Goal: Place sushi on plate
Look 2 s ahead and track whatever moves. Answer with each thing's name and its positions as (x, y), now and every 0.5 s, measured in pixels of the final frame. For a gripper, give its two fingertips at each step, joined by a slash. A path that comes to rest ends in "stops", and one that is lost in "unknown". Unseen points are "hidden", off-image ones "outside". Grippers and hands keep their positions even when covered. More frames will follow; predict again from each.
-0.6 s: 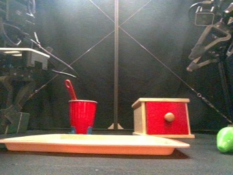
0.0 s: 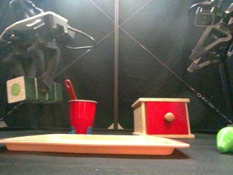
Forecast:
wooden sushi roll: (34, 91) (72, 102) (90, 123) (92, 130) (90, 130)
left gripper: (25, 90)/(45, 91) (62, 99)/(87, 100) (81, 122)/(107, 122) (79, 120)/(109, 118) (80, 118)/(105, 115)

